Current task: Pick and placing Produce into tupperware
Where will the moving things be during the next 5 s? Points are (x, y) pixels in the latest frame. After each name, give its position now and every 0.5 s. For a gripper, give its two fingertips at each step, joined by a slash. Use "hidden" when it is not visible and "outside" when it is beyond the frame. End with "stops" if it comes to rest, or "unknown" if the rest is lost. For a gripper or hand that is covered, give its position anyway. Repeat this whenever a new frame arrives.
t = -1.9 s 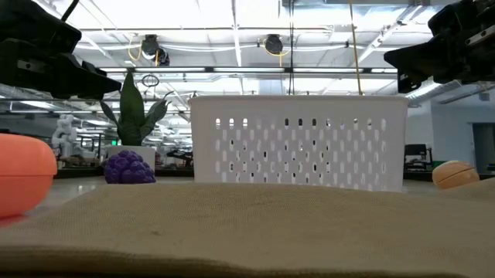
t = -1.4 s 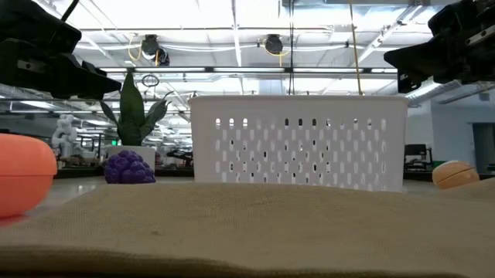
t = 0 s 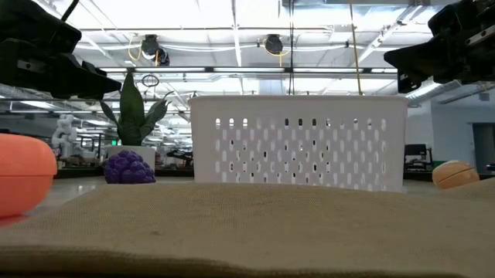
robot's left gripper: (119, 87)/(117, 86) (122, 71)/(120, 71) (125, 49)/(123, 47) (123, 43)/(121, 41) (125, 52)/(123, 50) (125, 56)/(123, 55) stops
robot's right gripper: (388, 63)/(388, 63) (387, 63)/(387, 63) (387, 62)/(387, 62) (387, 56)/(387, 56) (388, 48)/(388, 48) (390, 57)/(390, 57) (387, 59)/(387, 59) (387, 59)/(387, 59) (387, 54)/(387, 54) (382, 32)/(382, 32) (373, 5)/(373, 5)

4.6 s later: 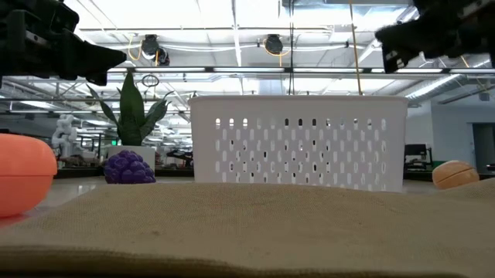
robot's right gripper: (378, 25)/(378, 25) (376, 5)/(376, 5) (387, 25)/(387, 25) (403, 46)/(403, 46) (426, 70)/(426, 70) (422, 70)/(422, 70) (416, 65)/(413, 69) (421, 60)/(409, 73) (416, 61)/(399, 76) (437, 93)/(419, 104) (446, 111)/(424, 119)

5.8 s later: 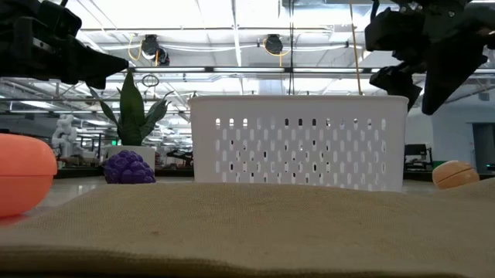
tan toy potato: (456, 176) (456, 176) (456, 176) (456, 176) (456, 176) (456, 176) (458, 177) (451, 170) (444, 151) (433, 122) (423, 86)
robot's right gripper: (417, 104)/(393, 112) (430, 104)/(396, 114) (442, 138)/(405, 140) (457, 162)/(416, 160) (463, 185)/(420, 179) (464, 186)/(415, 178) (460, 185)/(421, 179) (448, 175)/(418, 172) (447, 154)/(421, 154) (435, 127)/(411, 130) (426, 87)/(405, 95)

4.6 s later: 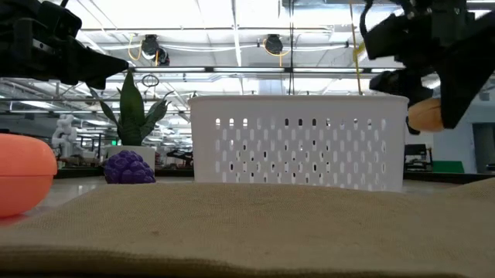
tan toy potato: (430, 115) (421, 79) (407, 64) (393, 50) (375, 40) (344, 45) (313, 49) (303, 52) (292, 55) (299, 90) (305, 121)
robot's right gripper: (433, 118)/(410, 122) (425, 83)/(404, 91) (427, 63)/(409, 74) (403, 43)/(388, 56) (380, 41)/(367, 54) (356, 54)/(346, 65) (318, 53)/(310, 63) (303, 58)/(297, 68) (295, 54)/(289, 65) (299, 89)/(294, 97) (312, 120)/(305, 125)

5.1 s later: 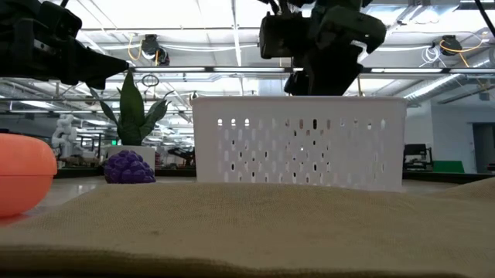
tan toy potato: (306, 127) (310, 133) (312, 141) (311, 144) (308, 137) (299, 151) (301, 160) (304, 169) stops
white perforated plastic basket: (299, 144) (299, 144) (299, 144) (299, 144) (300, 144) (300, 144) (299, 144) (299, 144) (294, 144) (289, 144) (284, 143)
robot's right gripper: (311, 119)/(304, 124) (314, 128)/(306, 131) (322, 144)/(313, 146) (322, 150)/(312, 150) (321, 132)/(310, 137) (308, 150)/(300, 153) (313, 164)/(304, 165) (312, 164)/(303, 165) (313, 164)/(304, 165) (311, 164)/(301, 164) (312, 158)/(300, 162)

